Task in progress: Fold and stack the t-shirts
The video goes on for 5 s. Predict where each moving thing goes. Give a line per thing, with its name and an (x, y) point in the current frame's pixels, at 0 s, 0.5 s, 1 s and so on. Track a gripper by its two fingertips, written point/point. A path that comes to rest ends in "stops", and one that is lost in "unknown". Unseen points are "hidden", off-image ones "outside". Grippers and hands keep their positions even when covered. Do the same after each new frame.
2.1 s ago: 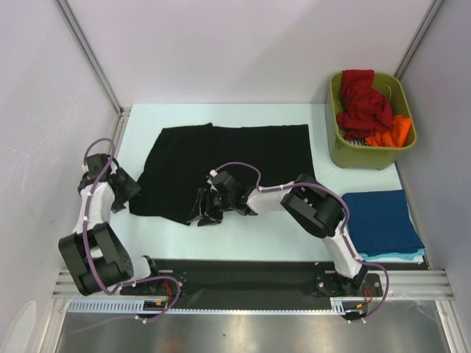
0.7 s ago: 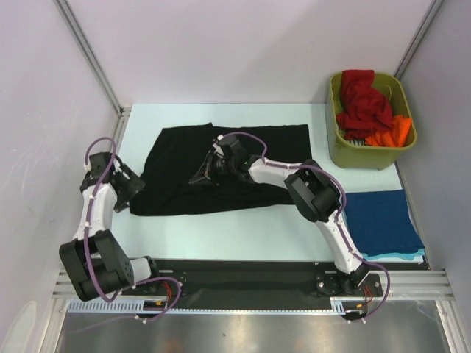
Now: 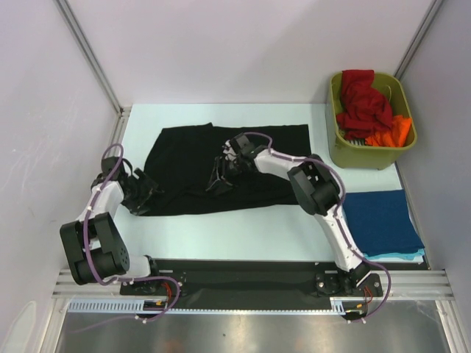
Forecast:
robot's left gripper: (150, 208)/(162, 192) (153, 207)/(162, 193) (154, 205)/(160, 196) (156, 196)/(156, 196) (151, 185)/(151, 185) (150, 185)/(150, 185) (149, 182)/(149, 182) (144, 178)/(144, 178) (142, 164)/(142, 164) (146, 156)/(146, 156) (153, 151)/(153, 151)
robot's right gripper: (208, 188)/(217, 192) (292, 165)/(303, 170) (302, 174)/(313, 180) (311, 179)/(323, 184) (308, 185)/(318, 191) (308, 185)/(318, 190) (310, 188)/(314, 190) (313, 185)/(313, 185) (310, 184)/(310, 184) (310, 177)/(310, 177) (310, 179)/(310, 179)

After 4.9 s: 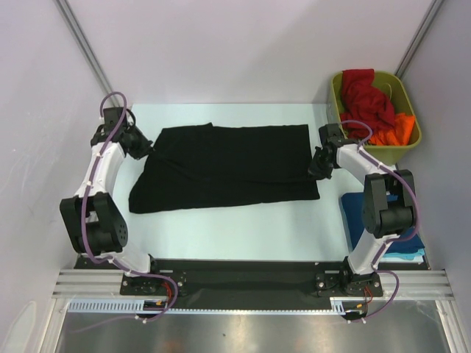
black t-shirt: (226, 166) (226, 166) (226, 166) (226, 166) (226, 166) (227, 173) (226, 182) (226, 184) (224, 183) (226, 177) (228, 171)
robot's left gripper: (153, 150)/(153, 150) (152, 149)/(152, 149) (153, 150)/(153, 150) (154, 149)/(154, 149) (150, 154)/(150, 154) (137, 213)/(137, 213) (128, 236)/(128, 236) (132, 240)/(132, 240) (136, 229)/(136, 229) (145, 181)/(145, 181) (151, 160)/(151, 160)
robot's right gripper: (311, 178)/(311, 178) (307, 178)/(307, 178) (306, 177)/(306, 177) (312, 178)/(312, 178) (314, 184)/(314, 184) (319, 218)/(319, 218) (317, 231)/(317, 231) (320, 238)/(320, 238) (323, 224)/(323, 224) (321, 201)/(321, 201) (321, 188)/(321, 188)

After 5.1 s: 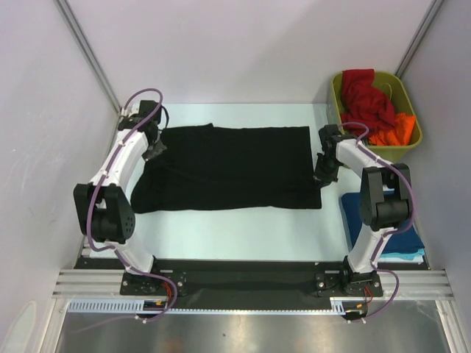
robot's left gripper: (152, 158)/(152, 158) (153, 155)/(153, 155) (134, 155)/(156, 147) (126, 217)/(135, 203) (129, 216)/(137, 202) (132, 216)/(138, 208) (132, 207)/(132, 207) (127, 211)/(127, 211) (110, 202)/(125, 186) (134, 158)/(147, 151) (150, 165)/(161, 159)
robot's right gripper: (319, 187)/(319, 187) (317, 179)/(317, 179) (311, 178)/(325, 181) (300, 202)/(315, 210) (305, 200)/(317, 210) (305, 197)/(316, 207) (313, 203)/(313, 203) (316, 214)/(316, 214) (315, 205)/(333, 214) (305, 181)/(321, 187) (292, 184)/(309, 189)

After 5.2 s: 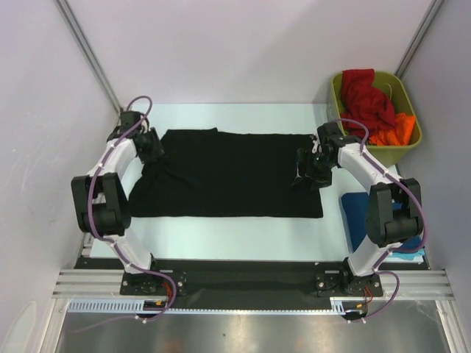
black t-shirt: (229, 176) (229, 176) (229, 176) (229, 176) (229, 176) (229, 176) (229, 176) (229, 176) (229, 176) (228, 172) (219, 149)
robot's left gripper: (156, 159)/(165, 155) (163, 169)/(170, 160) (159, 167)/(161, 157) (161, 166)/(162, 161) (160, 158)/(160, 158) (159, 156)/(159, 156) (163, 165)/(163, 165) (164, 165)/(164, 165) (167, 161)/(167, 161) (170, 152)/(170, 152) (146, 105)/(146, 105)
robot's right gripper: (293, 183)/(311, 188) (301, 182)/(319, 188) (308, 183)/(326, 190) (310, 183)/(327, 190) (315, 179)/(325, 186) (310, 181)/(318, 187) (310, 179)/(317, 185) (310, 184)/(316, 188) (314, 187)/(314, 187) (307, 172)/(307, 172) (304, 136)/(304, 136)

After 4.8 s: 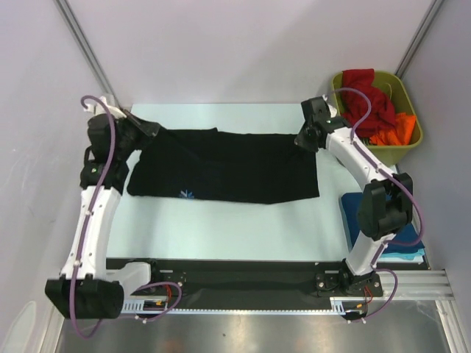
black t-shirt: (226, 166) (195, 129) (147, 156) (184, 173) (191, 147) (186, 127) (173, 160) (185, 194) (219, 203) (224, 201) (224, 191)
robot's left gripper: (158, 124)/(158, 124) (85, 57)/(85, 57) (7, 112)/(7, 112) outside (41, 21)/(41, 21) outside outside outside (157, 82)/(157, 82) (177, 113)/(177, 113) (172, 83)/(172, 83)
robot's right gripper: (301, 146)/(301, 146) (324, 95)/(324, 95) (370, 97)/(370, 97) (349, 66)/(349, 66) (359, 60)/(359, 60) (332, 51)/(332, 51) (388, 62)/(388, 62) (360, 51)/(360, 51) (294, 98)/(294, 98) (292, 122)/(292, 122) (292, 114)/(292, 114)

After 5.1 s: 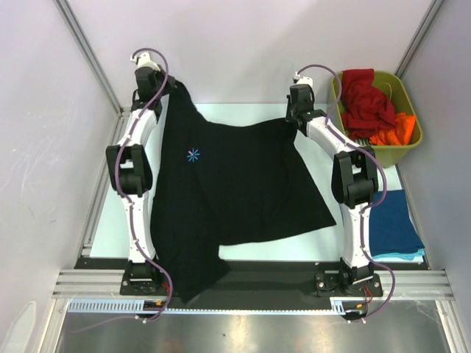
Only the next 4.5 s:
black t-shirt: (224, 189) (226, 189) (225, 190) (225, 190) (230, 190) (235, 190) stops
robot's left gripper: (173, 79)/(173, 79) (164, 89)/(181, 81) (146, 142)/(164, 132) (149, 173)/(165, 164) (164, 164)/(164, 164) (215, 163)/(231, 163) (171, 146)/(182, 143) (178, 164)/(184, 156) (188, 163)/(190, 159) (166, 128)/(166, 128)
robot's right gripper: (294, 114)/(294, 114) (301, 111)/(304, 111) (278, 124)/(295, 125) (260, 173)/(274, 178) (259, 164)/(273, 168) (264, 169)/(277, 174) (264, 171)/(275, 176) (268, 176)/(280, 180) (271, 173)/(283, 177) (283, 191)/(287, 192)

